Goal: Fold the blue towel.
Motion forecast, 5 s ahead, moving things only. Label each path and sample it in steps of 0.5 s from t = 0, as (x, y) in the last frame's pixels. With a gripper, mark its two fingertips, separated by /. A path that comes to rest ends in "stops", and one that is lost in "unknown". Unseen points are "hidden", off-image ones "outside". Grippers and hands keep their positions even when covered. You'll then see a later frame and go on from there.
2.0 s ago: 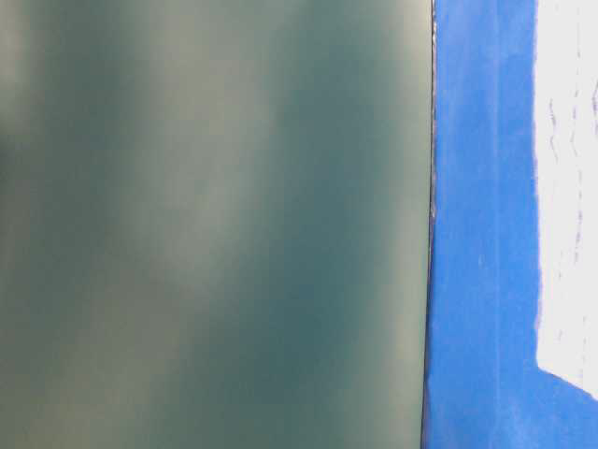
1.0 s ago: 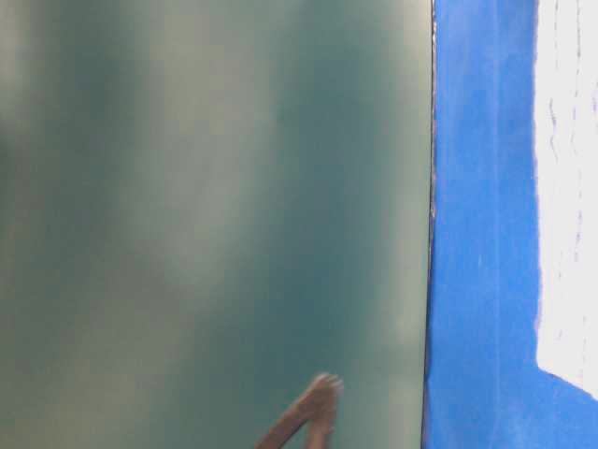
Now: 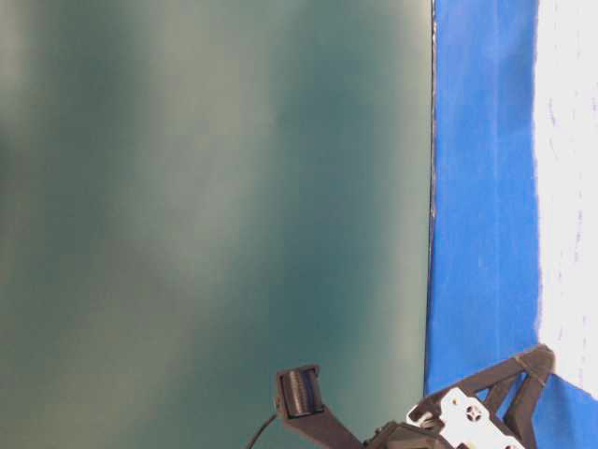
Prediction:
white towel with blue stripes: (569, 192) (568, 192) (560, 195) (555, 198) (569, 213) (594, 243) hidden hidden hidden hidden hidden
left gripper: (551, 355)/(544, 347) (547, 355)/(541, 347) (520, 363)/(514, 355) (507, 367)/(500, 357) (552, 401)/(546, 391) (596, 445)/(596, 440) outside outside (596, 438)/(570, 423) (596, 428)/(570, 413) (596, 433)/(592, 423)

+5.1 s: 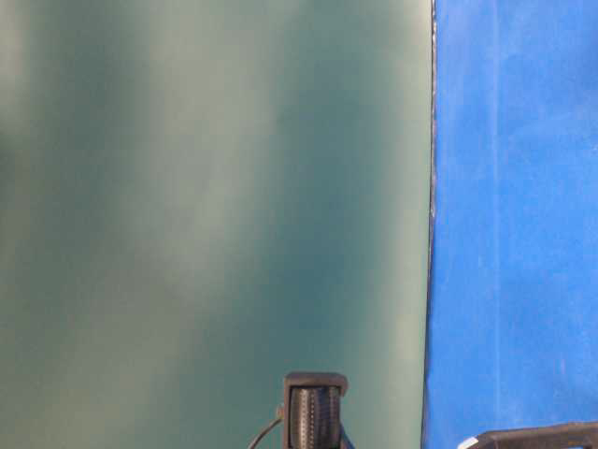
white towel with blue stripes: hidden hidden hidden hidden (542, 191) (511, 97) (505, 51) hidden (534, 87) (543, 100) (548, 115)
left gripper: (596, 435)/(596, 427) outside outside outside (546, 396)/(531, 382) (528, 185)/(512, 175) (497, 0)/(478, 0) (562, 19)/(547, 18) (596, 98)/(596, 91) (596, 158)/(596, 140) (596, 233)/(596, 204)
right gripper: outside outside outside outside outside outside (351, 115)/(353, 109) (379, 155)/(381, 150) (419, 155)/(421, 151) (425, 180)/(423, 181) (414, 179)/(409, 183)

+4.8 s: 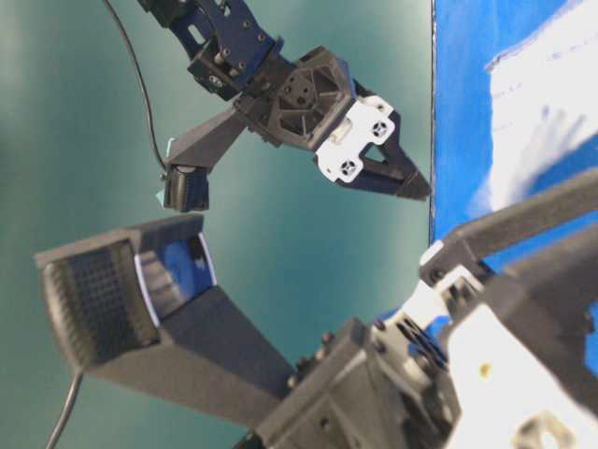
white towel with blue stripes: (548, 108) (548, 125) (548, 125) (548, 125) (548, 125) (548, 125) (548, 125) (548, 126) (545, 130) (545, 136) (548, 138)
left gripper: (596, 192)/(596, 168) (596, 285)/(596, 251) (296, 363)/(284, 350) (235, 373)/(224, 363) (355, 262)/(342, 256) (463, 220)/(454, 214) (509, 198)/(502, 193) (502, 202)/(496, 197) (497, 208)/(491, 202) (499, 213)/(492, 207) (521, 218)/(514, 211)
right gripper: (429, 194)/(424, 197) (395, 161)/(389, 165) (288, 11)/(278, 21) outside (352, 16)/(347, 23) (466, 70)/(460, 76) (505, 89)/(501, 94) (502, 92)/(498, 98) (494, 94)/(491, 99) (491, 89)/(487, 95) (500, 79)/(495, 85)

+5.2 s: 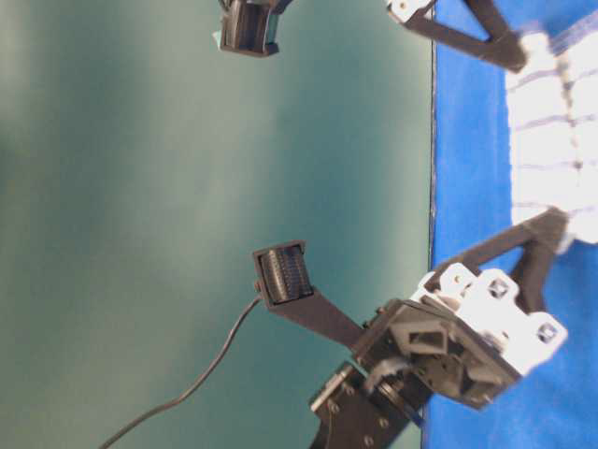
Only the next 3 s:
white towel with blue stripes: (557, 133) (568, 128) (575, 124) stops
left gripper: (565, 218)/(557, 210) (596, 224)/(596, 217) (596, 231)/(596, 223) (596, 245)/(596, 229) (596, 272)/(596, 242) (372, 393)/(353, 337) outside
right gripper: (524, 64)/(519, 70) (596, 19)/(596, 25) outside outside outside outside outside

